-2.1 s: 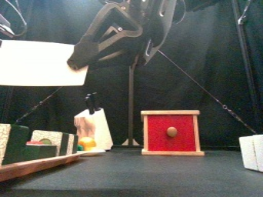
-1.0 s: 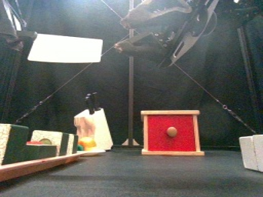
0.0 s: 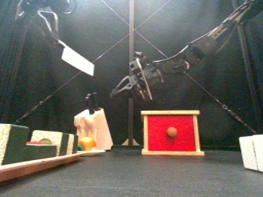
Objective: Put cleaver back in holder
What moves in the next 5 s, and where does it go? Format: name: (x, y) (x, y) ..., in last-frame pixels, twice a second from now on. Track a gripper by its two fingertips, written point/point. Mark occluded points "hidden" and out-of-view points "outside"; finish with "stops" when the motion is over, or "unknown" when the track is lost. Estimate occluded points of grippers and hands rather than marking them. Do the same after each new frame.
cleaver with black handle: (75, 58) (68, 76) (66, 90) (70, 96) (69, 97) (69, 99) (70, 100) (74, 102) (76, 101) stops
left gripper: (54, 47)/(58, 42) (50, 62)/(55, 58) (51, 75)/(56, 73) (53, 81)/(60, 79) (52, 82)/(58, 80) (53, 84)/(59, 82) (54, 85)/(60, 83) (61, 87)/(67, 84) (64, 85)/(70, 83) (71, 86)/(77, 85) (77, 88)/(85, 90)
right gripper: (111, 95)/(112, 97) (108, 108)/(109, 109) (106, 114)/(108, 116) (107, 116)/(108, 118) (108, 117)/(109, 118) (107, 118)/(109, 120) (107, 120)/(108, 121) (108, 121)/(110, 122) stops

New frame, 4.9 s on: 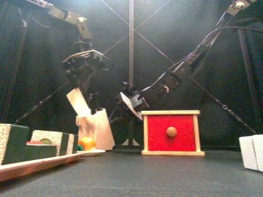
cleaver with black handle: (78, 101) (73, 101) (69, 101) (67, 102) (65, 102) (65, 102) (67, 103) (70, 105) (74, 108) (78, 110) (82, 114)
left gripper: (77, 89)/(85, 91) (76, 87)/(86, 87) (73, 85)/(84, 83) (62, 81)/(71, 79) (51, 78)/(58, 76) (48, 73)/(53, 71) (48, 80)/(53, 78) (55, 82)/(59, 80) (61, 83)/(65, 81) (68, 84)/(71, 82) (71, 85)/(76, 82)

